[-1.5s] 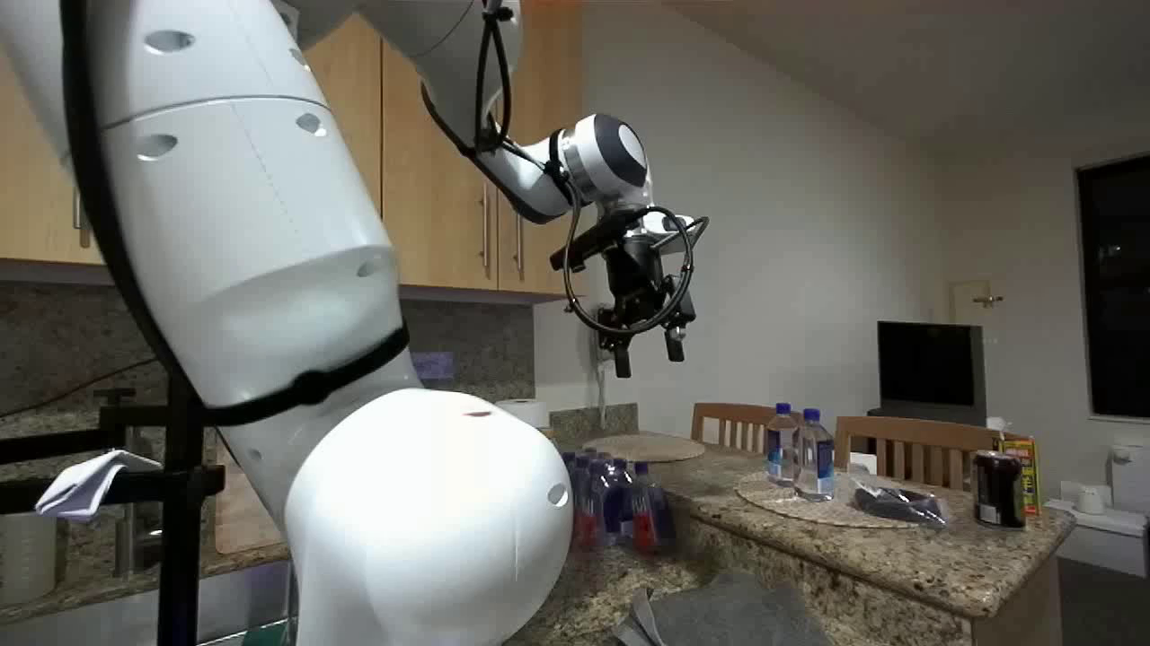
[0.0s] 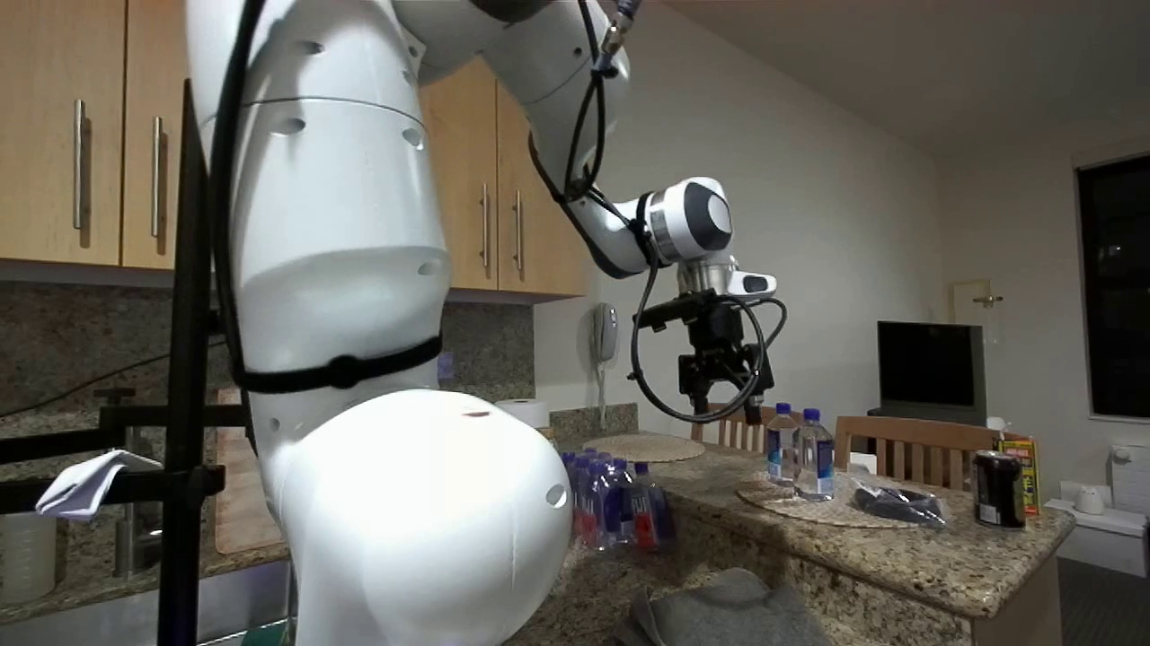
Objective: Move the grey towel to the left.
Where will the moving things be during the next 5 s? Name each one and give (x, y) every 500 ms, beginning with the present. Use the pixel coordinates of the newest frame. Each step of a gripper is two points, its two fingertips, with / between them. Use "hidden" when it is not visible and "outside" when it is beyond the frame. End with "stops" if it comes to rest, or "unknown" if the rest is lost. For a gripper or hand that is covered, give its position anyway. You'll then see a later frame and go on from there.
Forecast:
gripper: (752, 423)/(706, 423) (787, 490)/(739, 483) (788, 492)/(741, 484) (790, 498)/(741, 491) (797, 551)/(737, 542) (808, 573)/(746, 556) (825, 591)/(761, 567) (836, 609)/(770, 582) (820, 621)/(780, 604) (803, 620)/(794, 616) (795, 610)/(789, 607)

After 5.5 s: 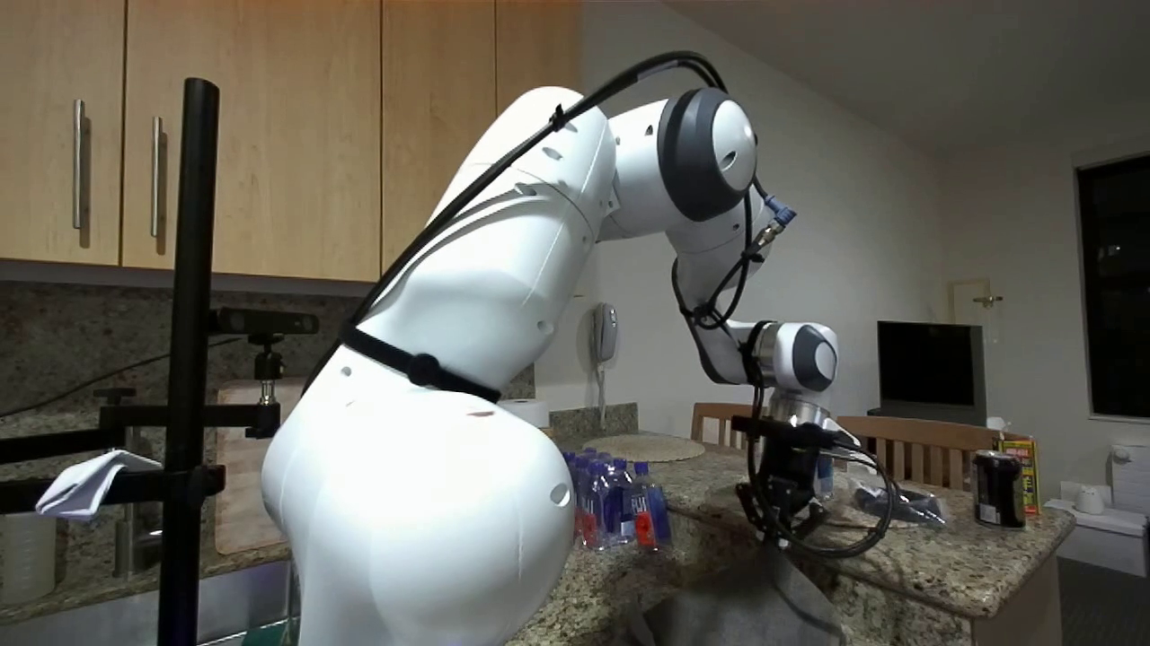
grey towel: (746, 608) (711, 593) (665, 587) (632, 585) (602, 580) (587, 584) (583, 588) (588, 594) stops
gripper: (774, 566)/(768, 564) (718, 526)/(713, 525) (653, 522)/(649, 521) (630, 521)/(627, 520) (600, 508)/(598, 507) (577, 523)/(576, 522) (583, 537)/(582, 537) (587, 569)/(586, 568) (582, 583)/(577, 575) (578, 581)/(567, 566) (575, 575)/(562, 560)

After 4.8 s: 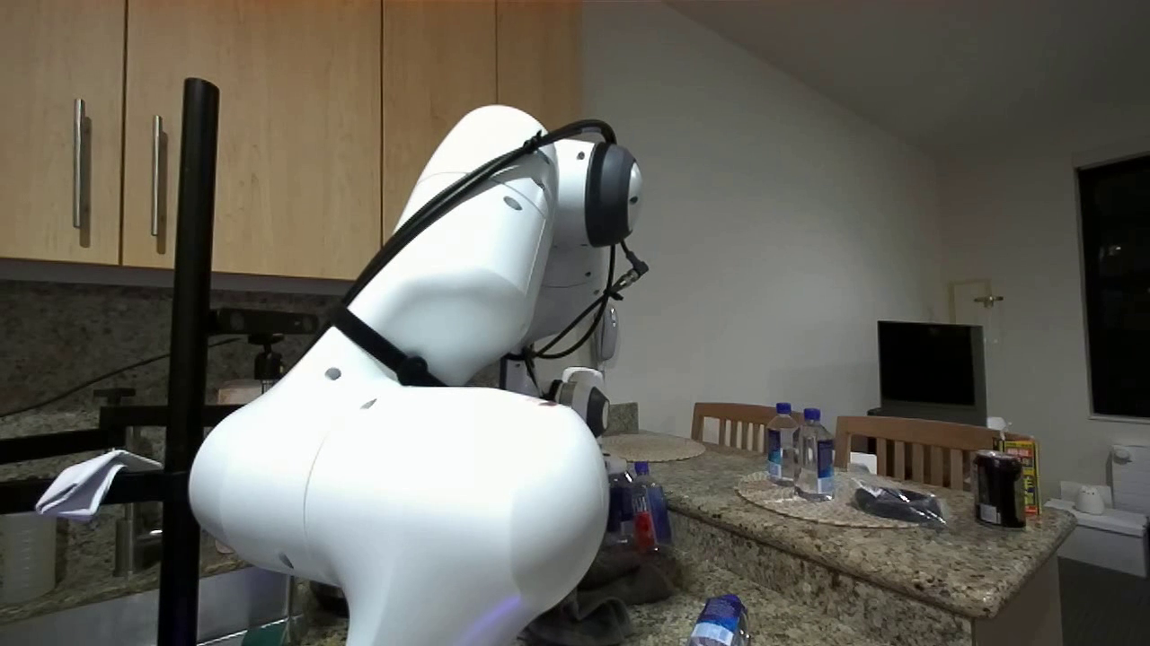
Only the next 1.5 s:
gripper: (575, 579)/(562, 562) (579, 562)/(566, 548) (585, 539)/(572, 529) (586, 520)/(572, 512)

